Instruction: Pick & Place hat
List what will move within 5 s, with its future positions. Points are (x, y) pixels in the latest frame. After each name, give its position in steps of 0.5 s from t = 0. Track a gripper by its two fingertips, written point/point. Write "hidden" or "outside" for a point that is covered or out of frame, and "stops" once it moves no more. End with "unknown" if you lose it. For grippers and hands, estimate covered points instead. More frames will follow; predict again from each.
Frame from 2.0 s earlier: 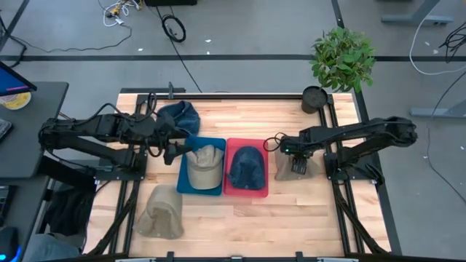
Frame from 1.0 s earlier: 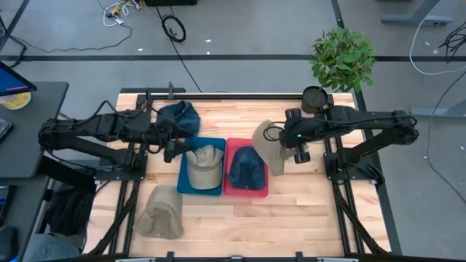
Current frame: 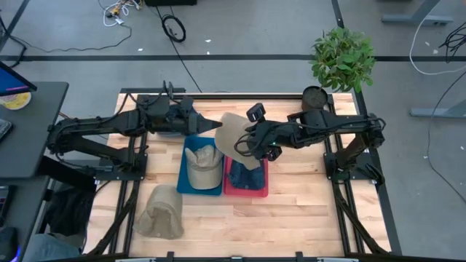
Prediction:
beige cap: (240, 140) (237, 140) (239, 127) (232, 93) (225, 61) (228, 61) (231, 61) (235, 61) (240, 61) (235, 76) (215, 113)
robot's left gripper: (220, 124)/(222, 123) (226, 131)/(227, 131) (227, 121)/(227, 121) (217, 91)/(217, 91) (196, 58)/(195, 58) (201, 66)/(201, 66) (211, 70)/(211, 70) (213, 70)/(213, 70) (215, 74)/(212, 75) (188, 79)/(176, 84) (164, 92)/(157, 99)
robot's right gripper: (247, 131)/(247, 131) (244, 130)/(244, 130) (245, 127)/(244, 123) (261, 115)/(267, 104) (232, 90)/(236, 86) (233, 77)/(234, 75) (234, 75)/(234, 72) (234, 74)/(234, 74) (236, 71)/(236, 71) (248, 74)/(248, 74) (220, 120)/(220, 120)

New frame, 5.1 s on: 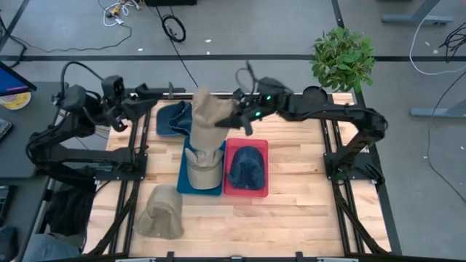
beige cap: (211, 121) (204, 146) (201, 163) (201, 166) (202, 166) (204, 166) (206, 165) (210, 160) stops
robot's left gripper: (163, 94)/(157, 101) (164, 102)/(157, 109) (165, 103)/(158, 109) (168, 106)/(163, 112) stops
robot's right gripper: (215, 126)/(215, 126) (203, 157)/(203, 157) (202, 168)/(202, 168) (202, 168)/(202, 168) (202, 171)/(202, 171) (205, 172)/(206, 170) (211, 169)/(215, 164) (227, 162)/(231, 157) (238, 174)/(242, 169) (226, 167)/(229, 161) (215, 158)/(217, 155)

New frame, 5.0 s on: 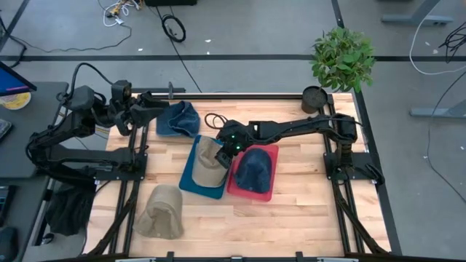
beige cap: (211, 162) (210, 168) (209, 172) stops
robot's left gripper: (169, 104)/(164, 109) (170, 103)/(166, 109) (171, 105)/(166, 110) (169, 106)/(165, 112) (149, 106)/(144, 113) (157, 118)/(151, 126) (178, 124)/(173, 132) (176, 143)/(169, 148) (183, 178)/(176, 181) (167, 233)/(162, 237) (146, 203)/(149, 211)
robot's right gripper: (215, 158)/(217, 155) (213, 165)/(213, 165) (209, 173)/(209, 173) (207, 148)/(207, 148) (218, 124)/(218, 123) (250, 120)/(250, 119) (272, 125)/(272, 124) (282, 131)/(282, 130) (286, 125)/(286, 125) (285, 126)/(284, 126) (283, 128)/(282, 127)

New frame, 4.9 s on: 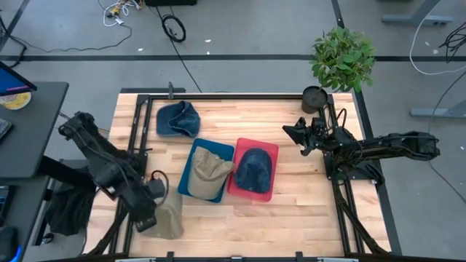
beige cap: (162, 213) (162, 213) (162, 213) (162, 213) (163, 212) (156, 222) (163, 205) (192, 187) (213, 173) (219, 165) (222, 164)
robot's left gripper: (148, 210)/(150, 218) (162, 199)/(163, 210) (163, 205)/(162, 222) (163, 203)/(163, 219) (164, 203)/(164, 206) (155, 215)/(155, 215) (158, 199)/(158, 199) (185, 178)/(185, 178) (210, 164)/(210, 164) (219, 155)/(219, 155) (225, 150)/(225, 150)
robot's right gripper: (283, 127)/(283, 127) (282, 128)/(282, 128) (282, 128)/(282, 128) (281, 130)/(281, 129) (281, 130)/(281, 129) (281, 130)/(281, 130) (280, 137)/(279, 137) (273, 142)/(272, 142) (269, 140)/(269, 140) (256, 140)/(255, 142) (237, 146)/(237, 147)

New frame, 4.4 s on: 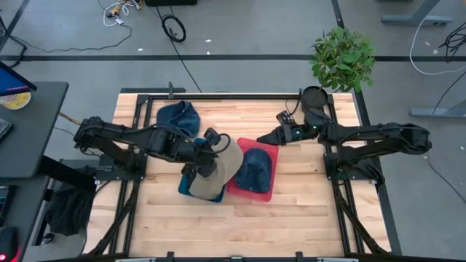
beige cap: (218, 165) (221, 164) (224, 163) (226, 161) (223, 160) (214, 163) (208, 164) (207, 164) stops
robot's left gripper: (217, 156)/(217, 156) (225, 151)/(225, 151) (222, 150)/(221, 152) (209, 152)/(205, 163) (188, 129)/(188, 141) (187, 121)/(187, 133) (192, 124)/(193, 136) (199, 138)/(200, 148) (202, 142)/(204, 151) (204, 146)/(205, 155) (210, 149)/(210, 149)
robot's right gripper: (258, 139)/(257, 140) (241, 146)/(241, 147) (235, 148)/(235, 148) (237, 145)/(237, 145) (236, 147)/(236, 147) (222, 150)/(222, 150) (213, 153)/(213, 153) (212, 152)/(212, 152) (214, 147)/(213, 147) (216, 132)/(217, 135) (225, 105)/(227, 105)

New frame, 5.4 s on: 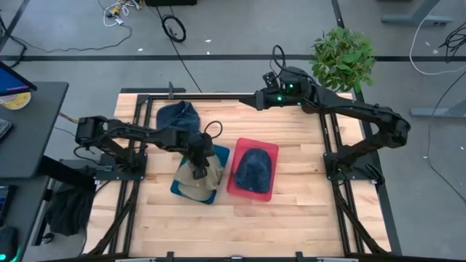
blue denim cap: (179, 119) (179, 119) (179, 119) (179, 119) (179, 119) (179, 119) (179, 119) (177, 121) (171, 123) (185, 111) (167, 75)
robot's left gripper: (207, 166)/(207, 166) (212, 159)/(212, 159) (198, 143)/(198, 143) (183, 128)/(183, 129) (179, 122)/(184, 128) (173, 134)/(176, 141) (176, 129)/(180, 136) (176, 132)/(178, 138) (173, 134)/(173, 134) (184, 117)/(184, 117) (159, 87)/(158, 87)
robot's right gripper: (239, 100)/(242, 99) (240, 100)/(243, 99) (240, 99)/(243, 98) (241, 96)/(245, 95) (241, 96)/(244, 95) (241, 97)/(244, 96) (241, 97)/(244, 96) (240, 97)/(244, 96) (241, 96)/(244, 96) (237, 95)/(238, 94) (247, 111)/(244, 108)

